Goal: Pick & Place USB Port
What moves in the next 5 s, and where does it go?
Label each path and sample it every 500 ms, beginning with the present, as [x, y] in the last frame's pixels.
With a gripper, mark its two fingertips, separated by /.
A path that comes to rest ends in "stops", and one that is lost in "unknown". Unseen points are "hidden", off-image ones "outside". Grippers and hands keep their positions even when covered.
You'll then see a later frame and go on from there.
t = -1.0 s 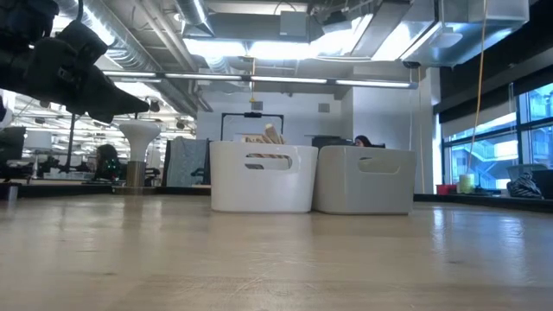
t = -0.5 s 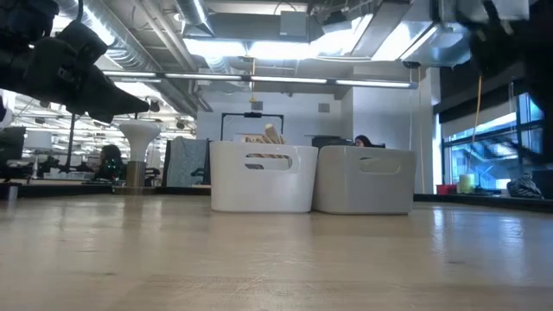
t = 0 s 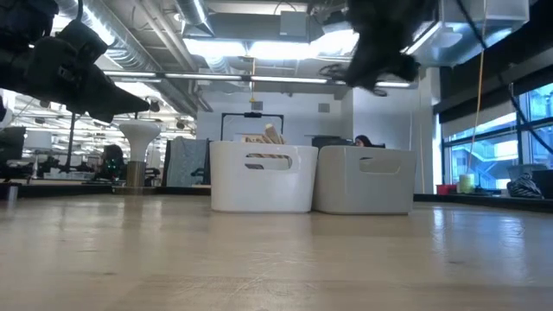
black USB cable: [344, 75] [322, 137] hidden hidden hidden hidden hidden hidden hidden hidden hidden
robot's right gripper: [350, 82]/[351, 84] [324, 139]/[325, 141] [330, 186]/[332, 187] [329, 188]/[340, 192] [318, 128]/[332, 138] [352, 63]/[355, 67] [374, 82]/[374, 82] [412, 79]/[412, 79] [435, 82]/[435, 82] [434, 77]/[434, 78] [435, 75]/[433, 79]

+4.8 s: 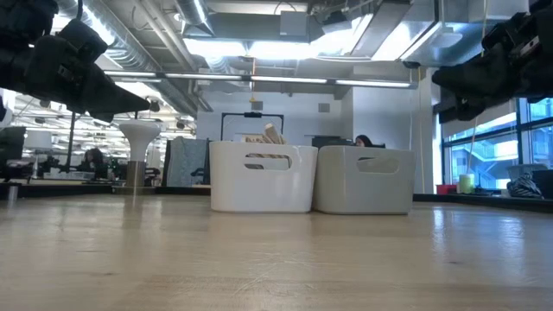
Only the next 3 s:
robot's left gripper: [148, 107]/[148, 107] [148, 95]/[148, 95] [138, 70]/[137, 69] [143, 71]/[142, 71] stops

